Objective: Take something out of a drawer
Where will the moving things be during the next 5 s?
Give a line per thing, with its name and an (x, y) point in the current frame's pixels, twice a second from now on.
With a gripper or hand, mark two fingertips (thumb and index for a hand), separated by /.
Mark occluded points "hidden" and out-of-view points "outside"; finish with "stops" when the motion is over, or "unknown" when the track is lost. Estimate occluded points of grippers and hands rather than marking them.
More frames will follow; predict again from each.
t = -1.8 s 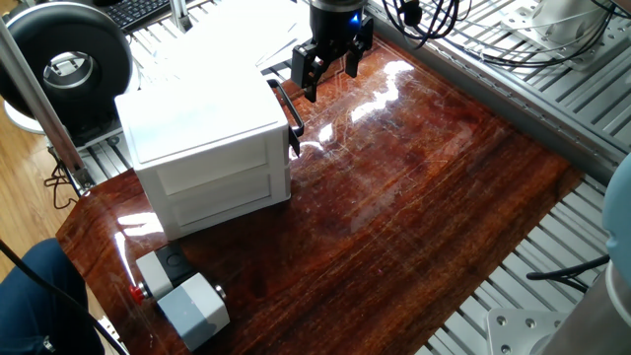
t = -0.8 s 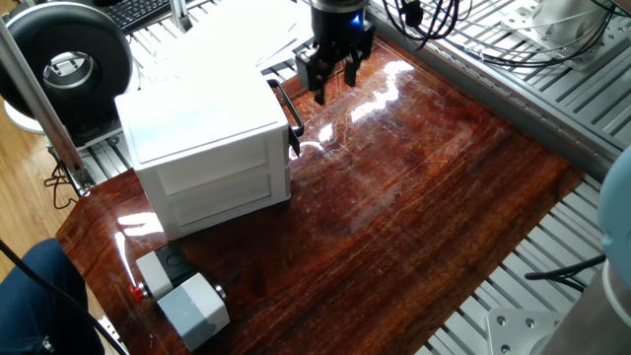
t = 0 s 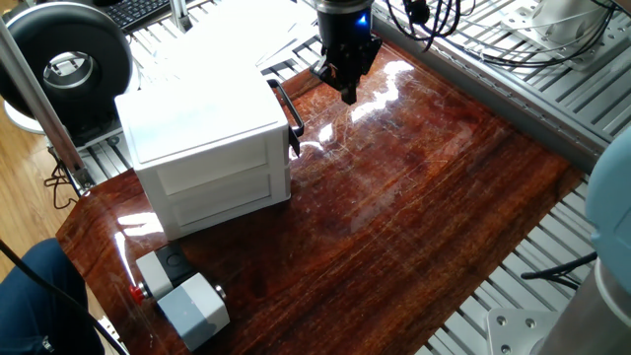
gripper: (350, 102)/(350, 102) (351, 83)/(352, 83) (345, 76)/(345, 76) (338, 73)/(338, 72) (336, 77)/(336, 76) (324, 75)/(324, 74) (304, 72)/(312, 70) (277, 73)/(302, 72) (272, 75)/(300, 74) (273, 79)/(301, 78) (280, 84)/(306, 82)

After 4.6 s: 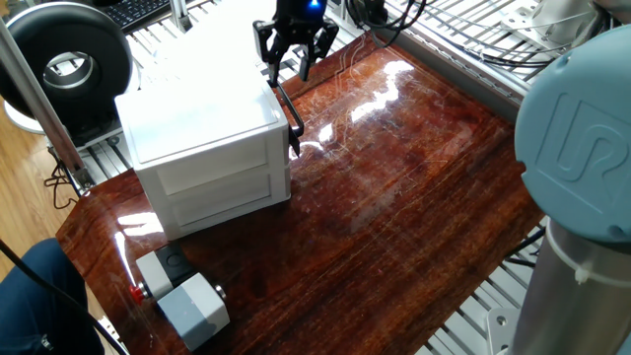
white drawer with black handle: (217, 129) (217, 129) (217, 129) (217, 129) (217, 129) (217, 129) (217, 129) (220, 128) (224, 127) (230, 126) (236, 124)
gripper: (273, 80)/(301, 78) (280, 85)/(307, 83) (281, 89)/(306, 87) (281, 90)/(306, 87) (283, 90)/(308, 87) (283, 91)/(308, 89) (281, 94)/(307, 92) (282, 97)/(307, 94) (289, 97)/(314, 92) (295, 96)/(319, 91) (302, 96)/(325, 90)

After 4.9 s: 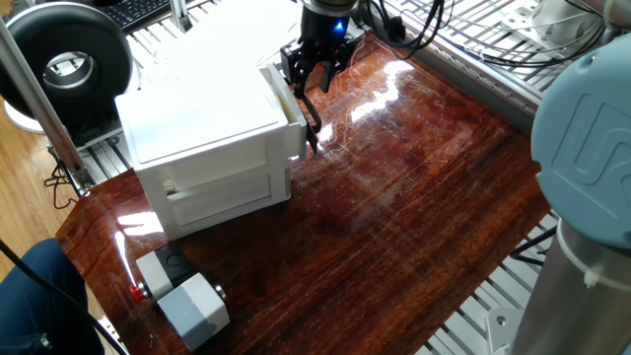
white drawer with black handle: (235, 124) (243, 122) (249, 121) (255, 119) (261, 118) (271, 116) (280, 114) (286, 113) (290, 113) stops
yellow box with green button: (266, 109) (273, 107) (279, 106) (285, 105) (291, 104) (300, 103) (308, 102) (313, 101) (317, 101) stops
human hand: outside outside outside outside (136, 201)/(136, 166) (156, 208)/(146, 172) (159, 208)/(155, 167) (160, 209)/(160, 165) stops
gripper: (300, 96)/(324, 90) (308, 96)/(330, 89) (315, 95)/(337, 88) (323, 95)/(344, 87) (330, 94)/(351, 85) (339, 93)/(359, 83) (348, 91)/(367, 80) (354, 90)/(372, 78) (358, 89)/(377, 77) (359, 87)/(377, 74) (356, 79)/(373, 61)

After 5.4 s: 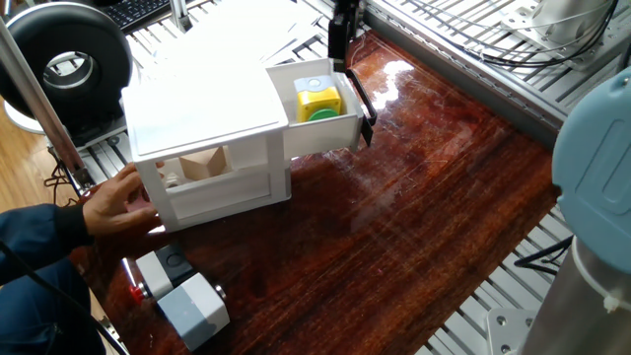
white plastic drawer cabinet: (210, 141) (210, 141) (220, 135) (231, 129) (237, 126) (240, 124) stops
white drawer with black handle: (292, 112) (292, 112) (301, 108) (310, 104) (315, 102) (318, 100) stops
yellow box with green button: (318, 101) (318, 101) (327, 97) (336, 93) (341, 91) (345, 90) stops
human hand: (158, 212)/(160, 165) (161, 215)/(160, 165) (171, 208)/(173, 159) (180, 201)/(186, 154) (186, 197)/(194, 150) (189, 194)/(198, 147) stops
gripper: (339, 72)/(348, 42) (325, 87)/(321, 57) (316, 94)/(308, 64) (324, 84)/(312, 55) (336, 85)/(322, 56) (345, 88)/(330, 59) (349, 94)/(334, 65) (351, 93)/(336, 64) (351, 94)/(336, 65) (345, 96)/(337, 80) (340, 93)/(340, 93)

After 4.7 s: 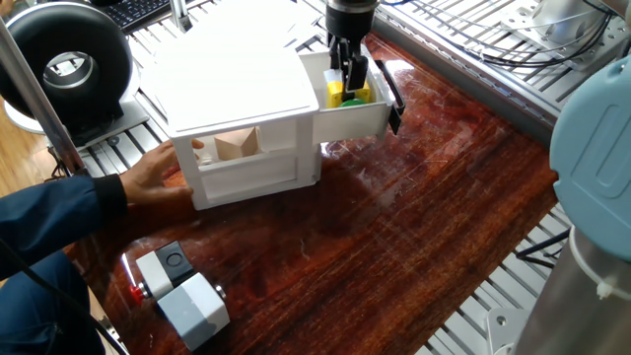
white plastic drawer cabinet: (243, 122) (243, 122) (243, 122) (243, 122) (243, 122) (243, 122) (242, 123) (236, 126) (229, 128) stops
white drawer with black handle: (321, 98) (321, 98) (323, 98) (323, 99) (323, 99) (323, 99) (322, 99) (314, 101) (308, 103) (301, 104) (301, 104)
yellow box with green button: (348, 91) (348, 92) (356, 79) (365, 67) (385, 44) (404, 37) (408, 49) (418, 70) (430, 88) (399, 115) (388, 127)
human hand: (192, 192)/(201, 145) (192, 192)/(201, 145) (193, 192)/(202, 145) (193, 192)/(203, 145) (193, 192)/(202, 146) (193, 191)/(202, 147) (192, 191)/(199, 148) (186, 194)/(192, 152) (179, 198)/(184, 155) (176, 202)/(178, 151) (176, 202)/(178, 151)
gripper: (340, 92)/(340, 90) (341, 92)/(341, 91) (351, 78)/(351, 78) (364, 51)/(364, 51) (380, 33)/(380, 32) (404, 28)/(404, 27) (403, 47)/(403, 47) (413, 65)/(413, 65) (421, 86)/(420, 86) (394, 109)/(394, 109) (385, 121)/(385, 120)

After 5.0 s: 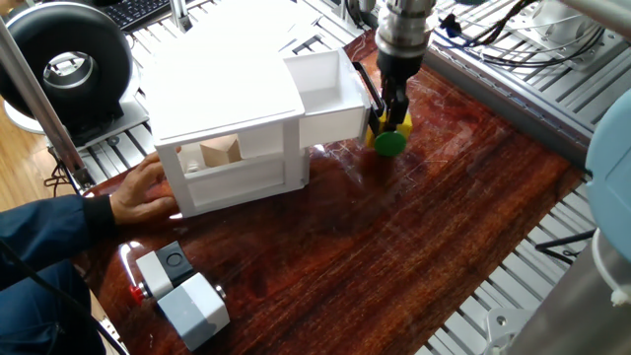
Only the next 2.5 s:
yellow box with green button: (388, 127) (381, 131) (374, 131) stops
human hand: (176, 202)/(178, 151) (176, 202)/(178, 151) (176, 202)/(178, 151) (176, 202)/(175, 154) (169, 192)/(166, 159) (169, 188)/(162, 156)
gripper: (385, 121)/(385, 120) (379, 132)/(375, 107) (377, 122)/(369, 100) (391, 95)/(390, 95) (393, 102)/(393, 102) (374, 102)/(374, 102)

